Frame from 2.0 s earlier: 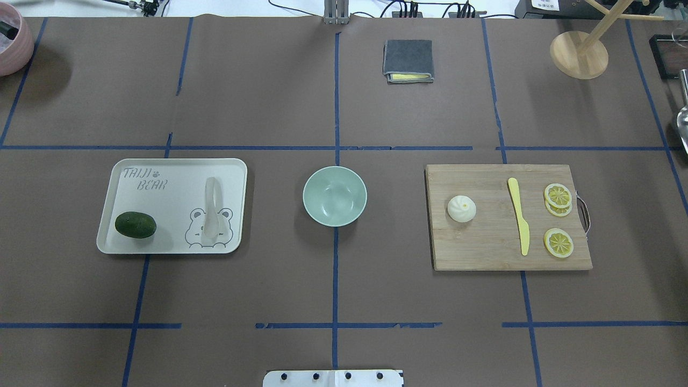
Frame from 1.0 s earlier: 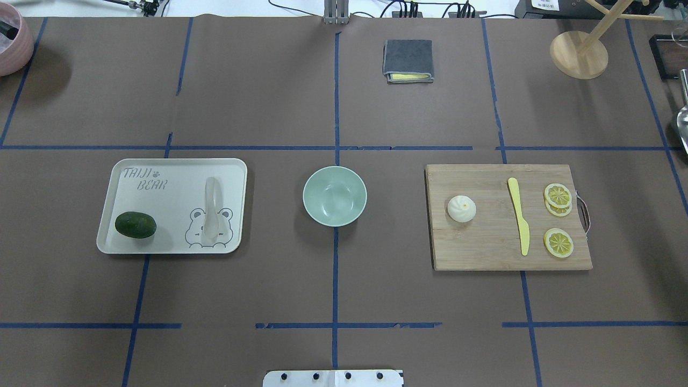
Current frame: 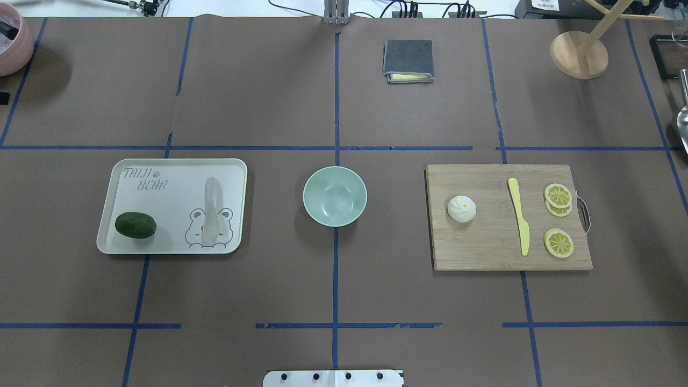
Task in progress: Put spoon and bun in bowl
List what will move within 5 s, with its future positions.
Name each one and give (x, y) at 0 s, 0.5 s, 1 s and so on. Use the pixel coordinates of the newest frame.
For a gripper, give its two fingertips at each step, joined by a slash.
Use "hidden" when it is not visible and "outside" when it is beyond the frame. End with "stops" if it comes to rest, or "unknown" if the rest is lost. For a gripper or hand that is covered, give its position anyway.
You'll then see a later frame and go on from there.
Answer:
white ceramic spoon: (211, 212) (211, 212) (211, 212) (211, 212) (211, 212) (211, 212) (217, 204) (254, 189) (287, 179) (308, 181) (321, 185)
robot's left gripper: outside/(6, 98) (73, 132)/(108, 139) (159, 165)/(194, 163) (188, 189)/(219, 188) (196, 200)/(224, 201) (208, 201)/(219, 201) (213, 197)/(220, 197) (248, 181)/(256, 180) (283, 170)/(290, 166) (305, 175)/(311, 171) (314, 178)/(321, 174)

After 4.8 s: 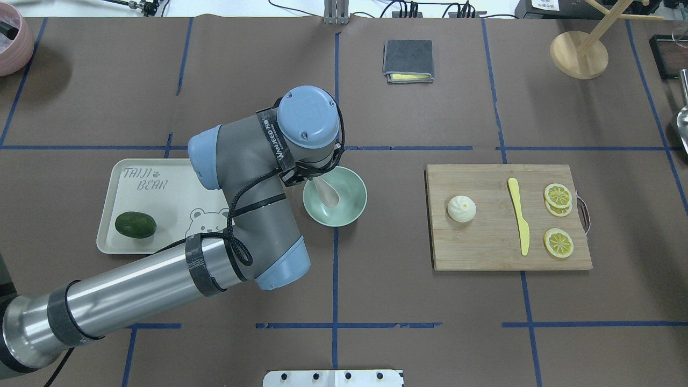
robot's left gripper: (312, 176)/(318, 172) (314, 181)/(324, 175) (297, 187)/(322, 180) (226, 159)/(270, 168) (86, 79)/(128, 104) outside outside outside stops
robot's right gripper: outside outside outside (678, 123)/outside (615, 130)/(655, 122) (531, 144)/(572, 139) (464, 185)/(506, 178) (438, 214)/(479, 205) (442, 208)/(482, 198) (442, 204)/(480, 195) (445, 202)/(468, 196)

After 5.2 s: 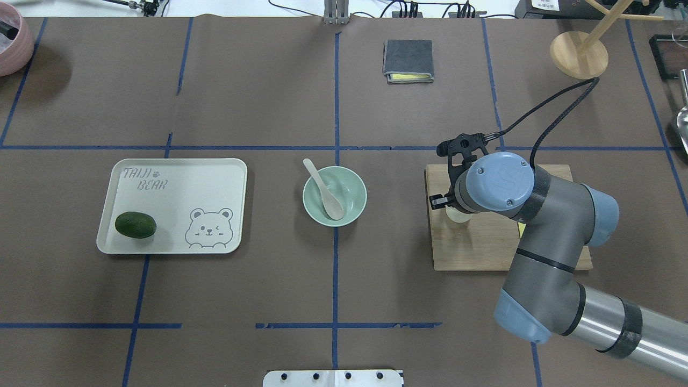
white steamed bun: (459, 209) (439, 202) (412, 194) (351, 188) (334, 191) (351, 197) stops
robot's right gripper: (447, 201)/(464, 197) (438, 193)/(442, 193) (396, 179)/(400, 179) (337, 176)/(340, 176) (327, 179)/(342, 178) (317, 175)/(359, 172) (398, 129)/(440, 121) (562, 101)/(601, 85) outside outside outside

